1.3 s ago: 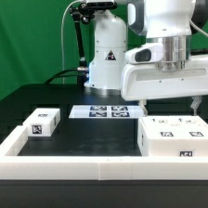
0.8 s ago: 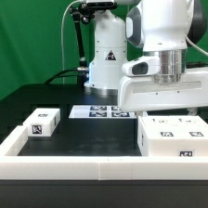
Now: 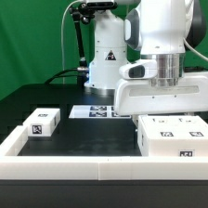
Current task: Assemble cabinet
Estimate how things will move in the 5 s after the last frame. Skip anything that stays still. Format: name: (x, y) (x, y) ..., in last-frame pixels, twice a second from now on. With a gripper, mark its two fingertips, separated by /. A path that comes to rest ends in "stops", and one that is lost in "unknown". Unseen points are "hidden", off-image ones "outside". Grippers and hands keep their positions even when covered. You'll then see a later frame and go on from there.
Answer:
white cabinet body with doors: (177, 140) (177, 139) (177, 139) (177, 139) (176, 136) (176, 130) (175, 127) (175, 124) (174, 123) (174, 122) (176, 124)
gripper: (144, 135)/(181, 133) (143, 138)/(181, 135) (147, 138)/(183, 136) (162, 137)/(166, 137) (164, 136)/(164, 136) (167, 111)/(167, 111) (165, 111)/(165, 111) (166, 95)/(166, 95) (165, 97)/(165, 97) (166, 88)/(166, 88) (165, 86)/(165, 86)

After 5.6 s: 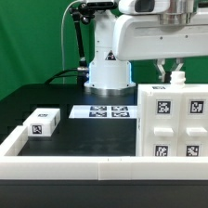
gripper: (167, 82)/(167, 82) (161, 83)/(173, 82) (145, 85)/(186, 82) (139, 92)/(176, 90) (102, 96)/(140, 94) (78, 96)/(116, 94) (40, 100)/(77, 99) (19, 100)/(56, 100) (19, 110)/(55, 110) (23, 117)/(58, 117) (28, 118)/(56, 118)

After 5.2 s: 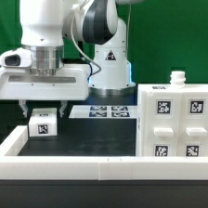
white rectangular cabinet top: (44, 122) (50, 111) (59, 97) (91, 72) (112, 62) (132, 55) (148, 58) (164, 61) (177, 65) (181, 71) (182, 74)
gripper: (30, 118)/(54, 118) (30, 118)/(54, 118) (43, 94)/(69, 94) (77, 66)/(105, 65) (92, 59)/(121, 58) (115, 49)/(145, 49) (148, 50)/(181, 50) (148, 52)/(181, 52) (154, 55)/(189, 55) (164, 65)/(198, 65) (163, 67)/(197, 67)

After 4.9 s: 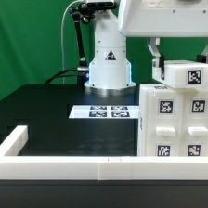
white cabinet body with doors: (180, 125) (180, 125) (183, 126) (185, 127) stops
gripper: (163, 67)/(197, 67) (163, 67)/(197, 67) (166, 67)/(202, 69) (173, 67)/(200, 70) (183, 67)/(189, 71) (188, 63)/(194, 68) (192, 52)/(205, 53) (183, 53)/outside (177, 55)/outside (177, 61)/outside (194, 67)/(196, 63)

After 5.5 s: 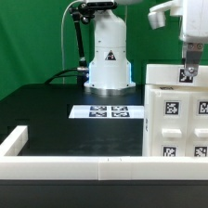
gripper: (190, 75)/(186, 70) (187, 74)/(185, 70) (183, 74)/(188, 71) (175, 74)/(196, 72) (171, 73)/(203, 73) (170, 72)/(206, 74) (173, 72)/(206, 74) (178, 73)/(201, 75) (186, 73)/(191, 76) (189, 66)/(200, 69) (191, 62)/(206, 62)

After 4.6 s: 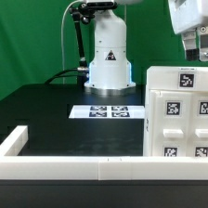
gripper: (191, 62)/(203, 63) (186, 62)/outside (179, 61)/outside (173, 61)/outside (174, 61)/outside (188, 65)/(201, 59) (188, 80)/(189, 73) (187, 79)/(190, 75) (179, 79)/(196, 75) (171, 78)/(205, 77) (169, 78)/(206, 77)

